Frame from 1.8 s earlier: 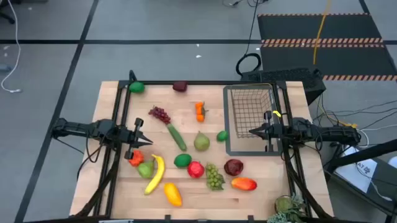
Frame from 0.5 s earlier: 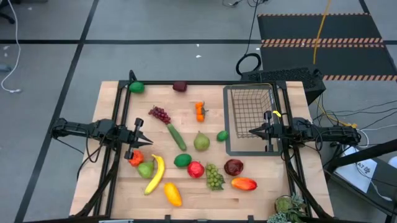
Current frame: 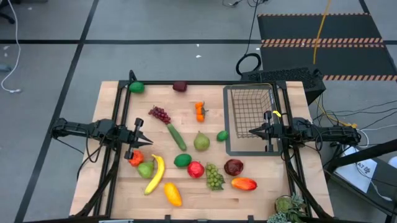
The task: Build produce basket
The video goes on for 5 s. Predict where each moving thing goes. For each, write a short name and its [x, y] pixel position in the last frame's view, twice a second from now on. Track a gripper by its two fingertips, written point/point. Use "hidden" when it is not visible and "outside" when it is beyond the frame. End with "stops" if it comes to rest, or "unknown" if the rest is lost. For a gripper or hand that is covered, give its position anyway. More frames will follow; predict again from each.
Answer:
robot's left gripper: [153, 144]/[153, 146] [153, 144]/[153, 146] [153, 144]/[153, 146] [153, 144]/[153, 146] [153, 144]/[153, 146] [153, 144]/[153, 146] [153, 144]/[153, 146] [153, 144]/[153, 146] [153, 144]/[152, 145] [153, 144]/[152, 145] [150, 126]/[150, 127]
robot's right gripper: [248, 133]/[248, 133] [248, 133]/[248, 133] [248, 133]/[248, 133] [248, 133]/[248, 133] [248, 133]/[248, 133] [249, 132]/[249, 132] [257, 119]/[257, 119] [259, 98]/[259, 98] [247, 88]/[247, 88] [245, 84]/[245, 84] [245, 85]/[245, 85]

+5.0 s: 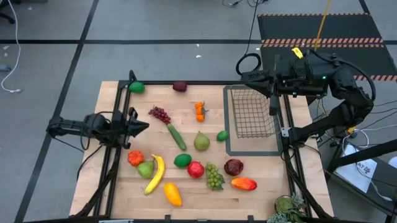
robot's left gripper: [150, 126]/[150, 127] [145, 108]/[145, 110] [155, 76]/[156, 78] [184, 78]/[184, 79] [197, 99]/[198, 100] [192, 107]/[193, 109] [186, 117]/[186, 119] [180, 124]/[180, 126] [179, 126]/[180, 127] [178, 130]/[179, 132] [175, 141]/[175, 142]
robot's right gripper: [245, 85]/[245, 85] [246, 79]/[246, 79] [246, 79]/[246, 79] [245, 86]/[245, 86] [248, 98]/[248, 98] [243, 91]/[243, 91] [223, 128]/[223, 128] [223, 140]/[224, 139] [234, 147]/[234, 144] [251, 144]/[251, 142] [252, 149]/[253, 147]

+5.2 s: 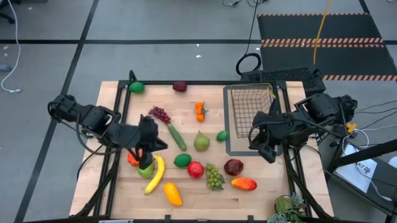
orange pumpkin: [136, 158] [136, 158] [136, 158] [136, 158] [136, 158] [136, 158] [136, 158] [135, 158] [135, 158] [137, 158] [148, 155]
robot's left gripper: [167, 147]/[167, 149] [149, 145]/[151, 150] [133, 154]/[142, 161] [125, 158]/[136, 165] [124, 156]/[136, 167] [127, 151]/[136, 163] [128, 150]/[137, 163] [127, 151]/[135, 165] [130, 153]/[137, 165] [132, 155]/[139, 167] [146, 154]/[154, 166]
robot's right gripper: [250, 148]/[251, 146] [248, 144]/[249, 141] [248, 140]/[248, 137] [247, 139]/[248, 136] [247, 139]/[248, 136] [245, 140]/[246, 137] [241, 142]/[241, 139] [241, 142]/[241, 139] [242, 141]/[243, 139] [241, 139]/[242, 136] [239, 131]/[240, 128]

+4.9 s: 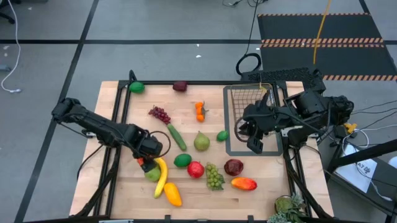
orange pumpkin: [143, 158] [169, 146] [183, 126] [198, 106] [212, 87] [208, 84] [204, 80] [203, 76] [208, 80] [209, 80] [222, 78]
green pear: [153, 173] [145, 170] [146, 171] [148, 171] [150, 172] [150, 172] [148, 172] [146, 171] [149, 172] stops
robot's left gripper: [142, 155]/[149, 167] [167, 144]/[173, 152] [194, 142]/[198, 147] [216, 135]/[221, 139] [215, 88]/[216, 88] [207, 78]/[207, 78] [207, 81]/[208, 83] [208, 77]/[209, 80] [212, 80]/[212, 84] stops
robot's right gripper: [239, 133]/[240, 130] [233, 133]/[233, 130] [218, 142]/[215, 135] [231, 137]/[228, 117] [243, 102]/[251, 79] [220, 99]/[233, 76] [206, 99]/[218, 77] [203, 92]/[215, 71] [203, 91]/[215, 71] [204, 89]/[214, 73] [214, 82]/[225, 67]

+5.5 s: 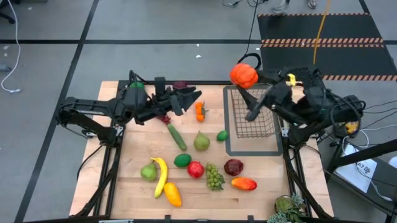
orange pumpkin: [244, 76] [254, 89] [244, 92] [234, 96] [236, 94] [239, 94] [238, 100] stops
robot's left gripper: [197, 89]/[202, 93] [192, 101]/[201, 105] [183, 106]/[194, 112] [169, 109]/[181, 118] [167, 109]/[178, 118] [166, 105]/[178, 113] stops
robot's right gripper: [237, 86]/[248, 72] [250, 97]/[256, 87] [245, 89]/[252, 88] [226, 99]/[234, 99] [233, 95]/[241, 93] [234, 95]/[242, 93] [234, 103]/[242, 102] [232, 104]/[239, 103] [232, 105]/[240, 103] [232, 104]/[241, 102] [236, 101]/[245, 98]

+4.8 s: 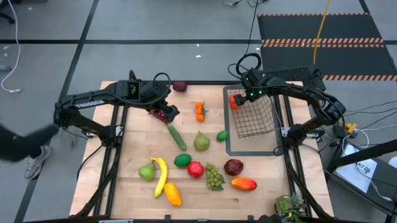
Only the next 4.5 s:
robot's left gripper: [168, 104]/[179, 112] [168, 104]/[179, 113] [168, 103]/[179, 112] [168, 104]/[180, 113] [175, 107]/[186, 116] [177, 108]/[188, 117] stops
robot's right gripper: [235, 102]/[245, 99] [236, 100]/[245, 97] [241, 99]/[251, 96] [243, 94]/[254, 91] [237, 98]/[244, 97] [237, 100]/[238, 100] [247, 98]/[247, 98] [248, 97]/[249, 97] [248, 99]/[249, 99] [250, 98]/[252, 97]

